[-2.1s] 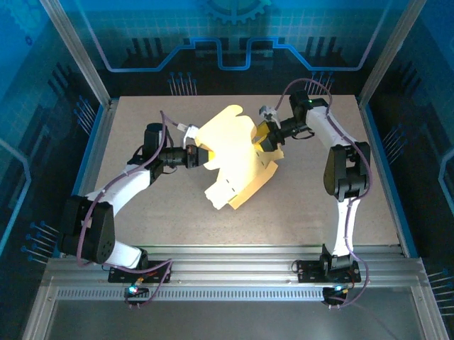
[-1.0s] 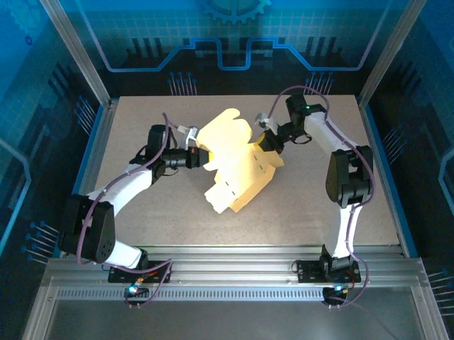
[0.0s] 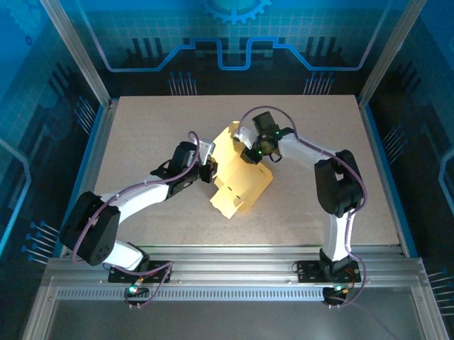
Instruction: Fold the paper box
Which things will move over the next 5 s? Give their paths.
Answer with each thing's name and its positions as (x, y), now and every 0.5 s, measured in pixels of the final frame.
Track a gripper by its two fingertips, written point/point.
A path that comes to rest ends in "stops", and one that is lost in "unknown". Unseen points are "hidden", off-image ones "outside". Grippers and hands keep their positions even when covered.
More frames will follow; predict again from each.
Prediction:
yellow paper box: (237, 170) (236, 169) (237, 170) (242, 180) (245, 186) (243, 184) (242, 184) (242, 185) (243, 183) (247, 182) (247, 181)
robot's left gripper: (215, 165)/(216, 165) (215, 163)/(215, 163) (214, 167)/(215, 167) (220, 174)/(221, 174) (225, 178)/(225, 178) (226, 174)/(226, 174) (227, 177)/(227, 178) (226, 179)/(227, 179) (228, 178)/(228, 178) (230, 176)/(230, 177) (230, 175)/(231, 176)
robot's right gripper: (243, 157)/(246, 154) (242, 160)/(247, 154) (266, 143)/(276, 142) (273, 154)/(280, 157) (274, 165)/(277, 167) (270, 167)/(275, 170) (265, 170)/(269, 172) (259, 177)/(265, 177) (260, 179)/(266, 178) (265, 179)/(270, 178) (270, 177)/(270, 176)

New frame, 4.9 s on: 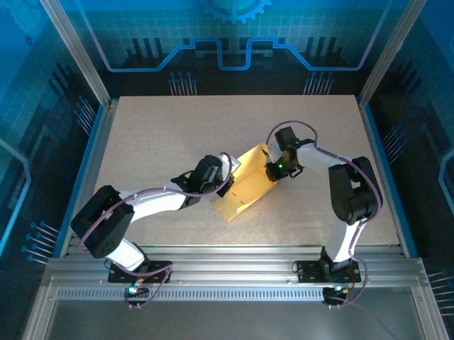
yellow paper box: (247, 181) (245, 178) (247, 177) stops
robot's left gripper: (231, 175)/(231, 175) (218, 167)/(232, 174) (207, 156)/(226, 165) (225, 141)/(237, 152) (235, 152)/(236, 153) (222, 154)/(223, 154) (223, 152)/(223, 152) (226, 153)/(226, 153) (226, 156)/(226, 156) (226, 157)/(226, 157) (220, 159)/(227, 159)

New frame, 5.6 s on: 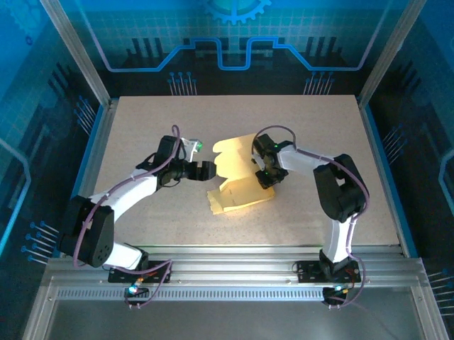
yellow paper box: (243, 172) (243, 172) (244, 183) (245, 176) (242, 173) (241, 173) (240, 174) (240, 175) (241, 172) (242, 169) (239, 166)
robot's left gripper: (198, 167)/(215, 169) (199, 167)/(216, 169) (198, 167)/(216, 170) (190, 169)/(210, 168) (187, 169)/(207, 168) (188, 169)/(207, 168) (188, 169)/(208, 168) (188, 169)/(208, 168) (195, 168)/(214, 175) (226, 188)/(235, 204) (238, 193)/(242, 202)
robot's right gripper: (266, 184)/(271, 181) (264, 185)/(270, 182) (269, 189)/(270, 188) (270, 181)/(271, 181) (267, 182)/(267, 181) (263, 183)/(268, 182) (263, 186)/(270, 184) (270, 191)/(270, 191) (271, 188)/(271, 188) (271, 187)/(271, 187) (265, 186)/(265, 186)

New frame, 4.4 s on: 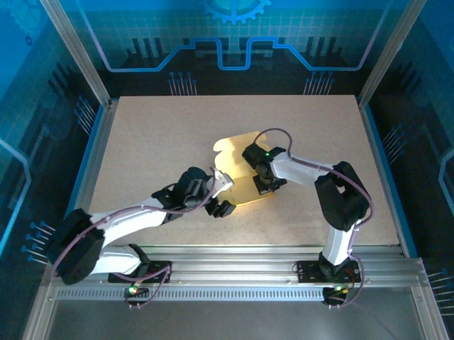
robot's left gripper: (223, 185)/(235, 203) (237, 192)/(242, 203) (241, 197)/(242, 199) (241, 195)/(242, 197) (231, 176)/(244, 188) (201, 168)/(218, 168) (220, 175)/(226, 174) (226, 174)/(232, 170) (212, 177)/(221, 173) (216, 201)/(225, 196) (226, 187)/(234, 182)
robot's right gripper: (271, 187)/(271, 187) (266, 186)/(266, 186) (264, 186)/(264, 186) (262, 183)/(262, 183) (265, 182)/(265, 182) stops

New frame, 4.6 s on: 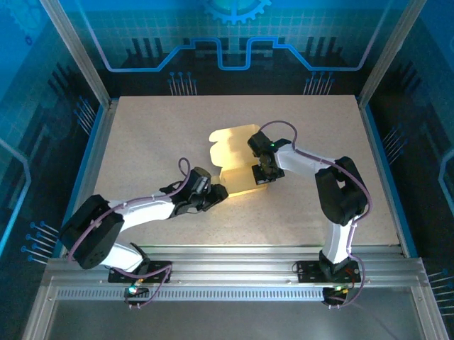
yellow paper box: (238, 162) (238, 163) (238, 163) (241, 159) (245, 142) (245, 136) (241, 141) (239, 142) (231, 147) (229, 147) (233, 149)
robot's left gripper: (217, 200)/(225, 195) (229, 187)/(236, 182) (237, 192)/(243, 189) (195, 165)/(208, 160) (174, 176)/(183, 166) (205, 163)/(209, 157) (207, 165)/(211, 160) (211, 168)/(216, 162) (213, 171)/(218, 165) (213, 175)/(220, 167) (210, 177)/(216, 170)
robot's right gripper: (265, 180)/(265, 180) (265, 180)/(265, 180) (265, 180)/(265, 180) (266, 179)/(266, 179) (264, 166)/(265, 166) (259, 164)/(259, 164) (257, 169)/(257, 169) (253, 171)/(253, 171) (254, 169)/(255, 169) (257, 167)/(257, 166) (261, 170)/(261, 170)

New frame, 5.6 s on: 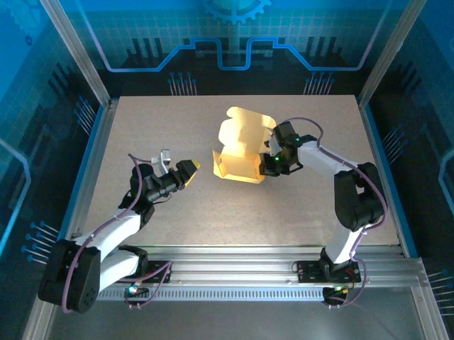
yellow paper box: (243, 146) (242, 145) (240, 145) (237, 146) (232, 149) (228, 151) (224, 156) (220, 160) (216, 160) (210, 159) (207, 159)
robot's left gripper: (194, 171)/(199, 164) (206, 169)/(208, 164) (212, 164)/(213, 159) (216, 168)/(218, 164) (218, 175)/(220, 171) (221, 179)/(223, 175) (220, 181)/(222, 179) (216, 184)/(219, 182) (216, 184)/(216, 184) (209, 181)/(209, 181) (203, 181)/(204, 181)
robot's right gripper: (261, 174)/(261, 174) (257, 172)/(257, 172) (255, 174)/(255, 174) (257, 173)/(257, 173) (262, 169)/(262, 169) (262, 168)/(262, 168) (258, 170)/(258, 170) (251, 173)/(251, 173) (249, 173)/(249, 173) (239, 172)/(240, 172) (239, 176)/(239, 176)

